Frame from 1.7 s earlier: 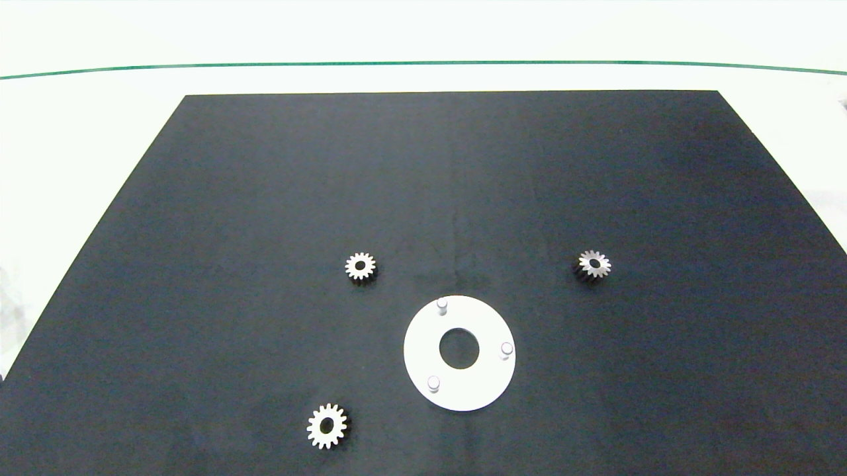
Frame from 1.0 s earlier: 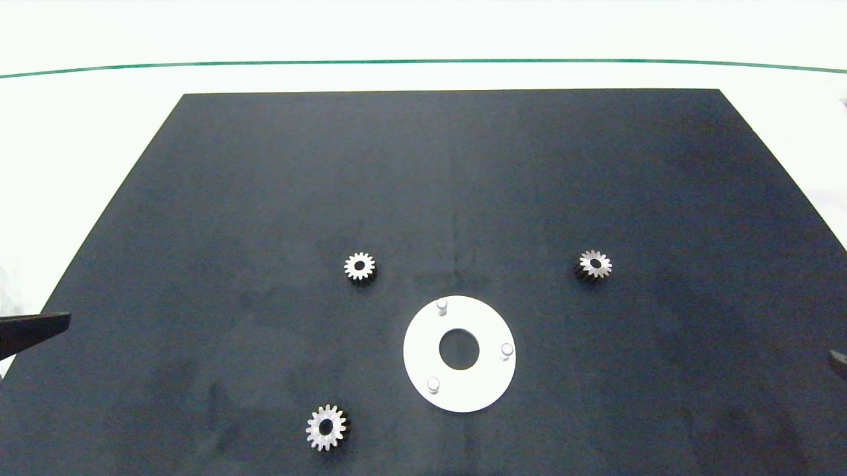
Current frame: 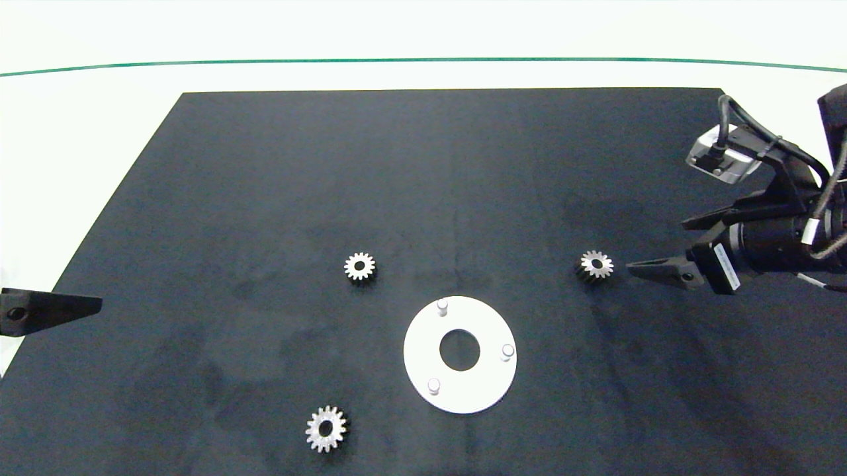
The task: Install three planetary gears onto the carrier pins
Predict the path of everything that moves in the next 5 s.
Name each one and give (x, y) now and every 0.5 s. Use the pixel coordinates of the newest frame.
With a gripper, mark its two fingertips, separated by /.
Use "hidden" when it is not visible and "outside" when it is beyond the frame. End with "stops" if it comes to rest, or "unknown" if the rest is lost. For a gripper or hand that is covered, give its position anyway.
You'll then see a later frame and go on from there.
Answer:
small steel gear: (594, 266) (594, 266) (594, 266) (594, 266) (594, 266) (593, 265) (591, 265) (590, 266) (586, 273) (569, 286) (540, 322)
robot's left gripper: outside/(98, 305) outside/(96, 314) outside/(91, 314) outside/(86, 313) outside/(85, 314) outside/(84, 314) outside/(80, 314) outside/(75, 314) stops
robot's right gripper: (634, 262)/(688, 221) (605, 261)/(652, 220) (589, 279)/(633, 240) (585, 285)/(623, 249) (587, 283)/(619, 254) (590, 281)/(615, 257) (585, 273)/(603, 255) (587, 274)/(599, 261) (594, 277)/(600, 270) (566, 289)/(571, 281) (539, 327)/(543, 316)

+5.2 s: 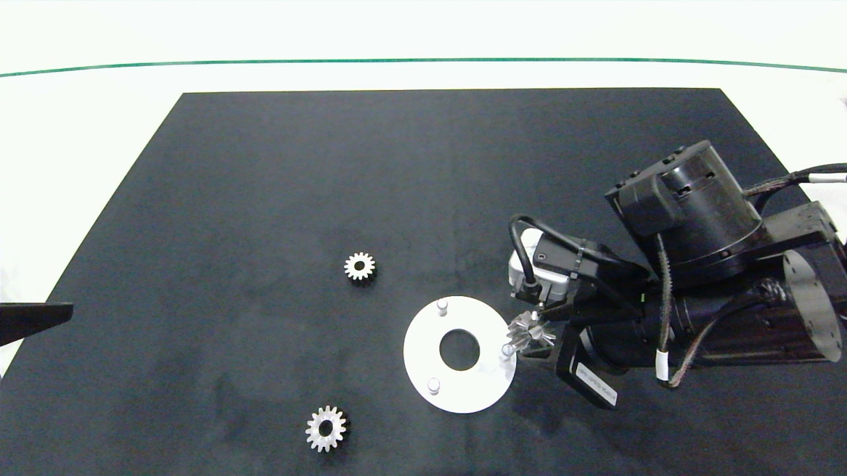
small steel gear: (531, 333) (522, 342) (518, 344) (515, 345) (512, 346) (512, 346) (513, 348) (512, 346) (512, 346) (514, 350) (515, 353)
robot's left gripper: outside/(66, 312) outside/(62, 314) outside/(63, 315) outside/(63, 315) outside/(63, 315) outside/(63, 315) outside/(63, 315) outside/(62, 315) outside/(53, 316) outside/(47, 320) outside/(46, 321)
robot's right gripper: (530, 336)/(534, 325) (519, 346)/(523, 335) (519, 348)/(523, 337) (515, 351)/(519, 340) (511, 350)/(515, 339) (512, 350)/(516, 339) (513, 352)/(517, 341) (512, 351)/(516, 340) (511, 349)/(515, 338) (513, 354)/(517, 343) (515, 358)/(519, 347)

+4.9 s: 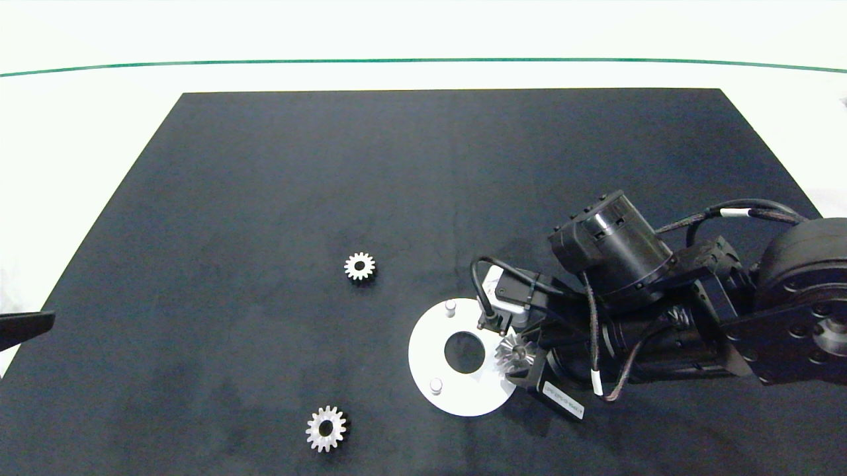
robot's left gripper: outside/(46, 321) outside/(45, 321) outside/(38, 325) outside/(91, 364) (151, 326)/(226, 384) (241, 362)/(299, 449) (304, 379)/outside (332, 399)/outside (332, 395)/outside (317, 390)/(360, 475) (320, 397)/(358, 473)
robot's right gripper: (515, 358)/(519, 347) (502, 393)/(530, 315) (507, 392)/(535, 313) (606, 375)/(640, 290) (679, 372)/(723, 281) (740, 356)/(791, 255) (752, 354)/(803, 251) (757, 350)/(809, 247) (758, 351)/(810, 247) (765, 352)/(816, 246) (768, 353)/(818, 246)

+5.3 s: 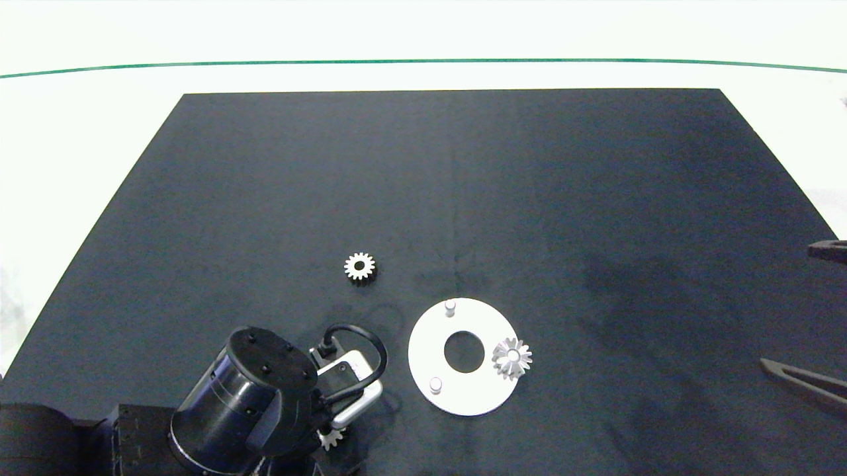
small steel gear: (327, 428) (327, 429) (330, 431) (332, 436) (352, 431) (394, 403) (421, 393) (438, 388) (440, 386) (442, 383) (439, 377)
robot's left gripper: (322, 401)/(356, 468) (331, 405)/(358, 458) (333, 416)/(353, 455) (335, 423)/(349, 450) (353, 420)/(361, 434) (393, 400)/(401, 415) (433, 382)/(442, 396) (440, 378)/(449, 392) (442, 377)/(450, 391) (441, 375)/(450, 389) (441, 367)/(450, 380)
robot's right gripper: (768, 353)/(817, 246) (767, 354)/(816, 246) (767, 354)/(816, 246) (767, 355)/(815, 247) (773, 355)/(822, 246) (784, 354)/(833, 243) (786, 354)/(835, 243) (789, 354)/(838, 242) (793, 354)/(842, 241) (794, 354)/(843, 241) (803, 356)/outside

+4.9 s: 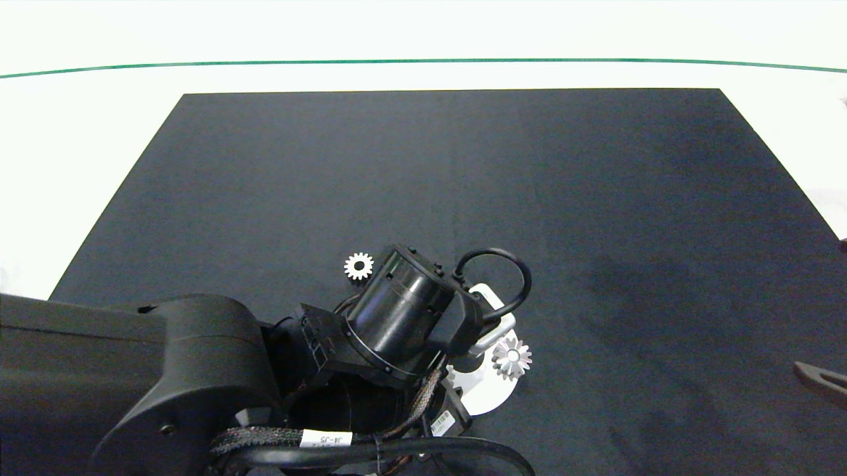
robot's left gripper: (441, 367)/(450, 381) (439, 369)/(447, 382) (441, 371)/(449, 385) (441, 373)/(450, 387) (422, 341)/(472, 423) (422, 336)/(474, 416) (368, 248)/(434, 291) (349, 234)/(411, 264) (345, 244)/(405, 274) (346, 249)/(400, 276) (349, 259)/(393, 282)
robot's right gripper: (803, 356)/outside (803, 356)/outside (803, 356)/outside (805, 356)/outside (807, 357)/outside (813, 357)/outside (819, 358)/outside (830, 359)/outside (832, 362)/outside (839, 362)/outside (840, 362)/outside

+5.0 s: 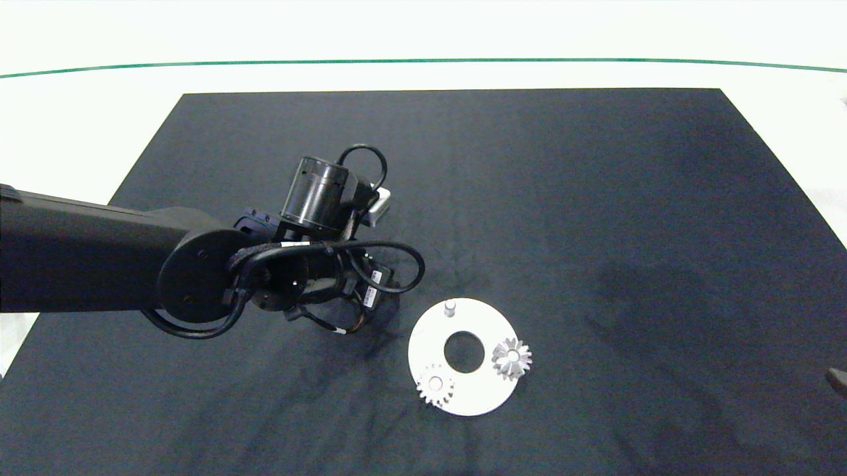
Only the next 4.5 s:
robot's left gripper: (349, 259)/(393, 282) (352, 263)/(385, 281) (358, 265)/(383, 279) (362, 268)/(378, 276) (375, 266)/(383, 270) (418, 269)/(420, 271) (441, 286)/(443, 288) (400, 249)/(455, 300) (374, 238)/(431, 286) (355, 230)/(411, 274)
robot's right gripper: (840, 362)/outside (838, 364)/outside (842, 365)/outside (842, 366)/outside (845, 365)/outside outside outside stops

